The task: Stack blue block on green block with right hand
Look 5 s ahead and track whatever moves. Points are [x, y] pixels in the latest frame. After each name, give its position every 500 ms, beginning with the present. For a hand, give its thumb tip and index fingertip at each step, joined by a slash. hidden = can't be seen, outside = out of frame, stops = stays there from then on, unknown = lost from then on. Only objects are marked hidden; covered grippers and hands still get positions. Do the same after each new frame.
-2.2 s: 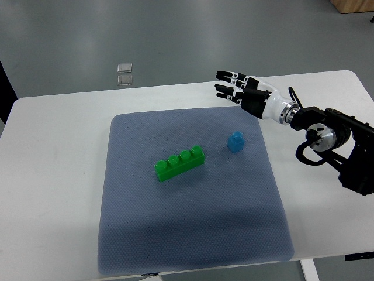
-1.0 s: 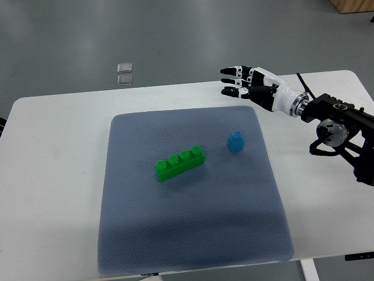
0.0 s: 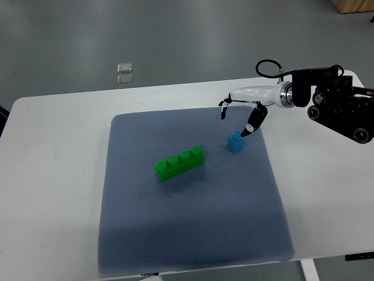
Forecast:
small blue block: [236, 142] [236, 142] [236, 142] [236, 142] [235, 142] [234, 142] [223, 136] [187, 138] [180, 144] [183, 147] [185, 150]
right robot hand: [242, 135]/[223, 118] [245, 146]/[226, 129] [242, 148]/[225, 135] [240, 145]/[226, 136] [240, 145]/[227, 138] [239, 144]/[226, 138] [228, 138]/[214, 132] [193, 140]/[177, 135] [187, 146]/[170, 141] [189, 149]/[173, 145] [192, 152]/[176, 148]

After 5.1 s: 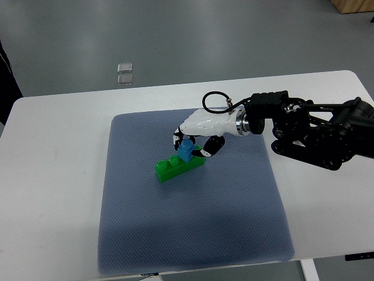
right robot hand: [192, 153]/[176, 149] [193, 155]/[178, 151] [194, 157]/[179, 153] [193, 159]/[178, 155] [192, 160]/[176, 156] [192, 159]/[176, 156] [193, 160]/[177, 155] [195, 159]/[177, 154] [195, 153]/[177, 143] [195, 144]/[177, 128] [195, 135]/[178, 112]

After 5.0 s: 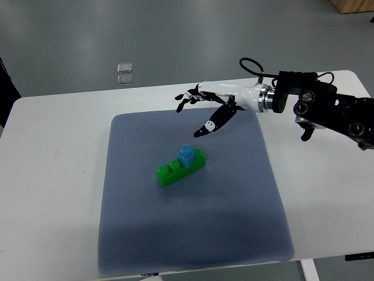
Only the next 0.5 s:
right robot hand: [195, 135]/[178, 112] [211, 100]/[207, 83]

